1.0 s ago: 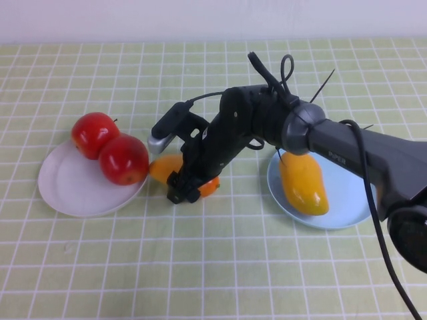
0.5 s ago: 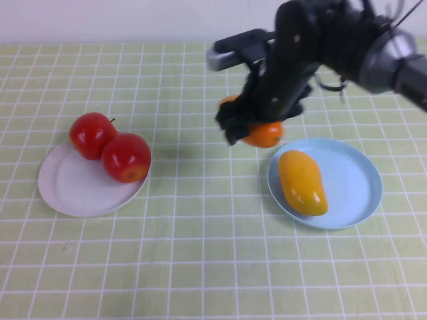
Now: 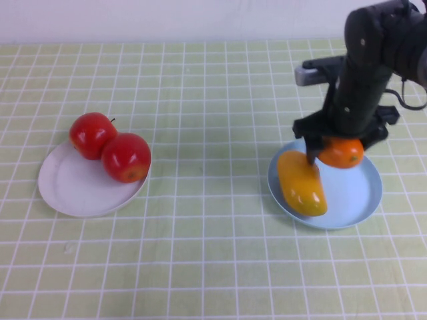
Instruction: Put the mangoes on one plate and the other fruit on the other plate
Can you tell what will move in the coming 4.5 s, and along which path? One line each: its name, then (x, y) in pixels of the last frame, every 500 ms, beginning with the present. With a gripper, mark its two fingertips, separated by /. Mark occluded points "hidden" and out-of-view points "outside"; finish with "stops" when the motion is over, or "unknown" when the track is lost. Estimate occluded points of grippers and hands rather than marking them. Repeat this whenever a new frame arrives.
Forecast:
orange mango: (334, 145) (342, 176) stops
robot's right gripper: (313, 160)/(350, 155) (321, 186)/(362, 182) (333, 153)/(371, 149) (415, 167)/(415, 167) outside outside outside outside stops

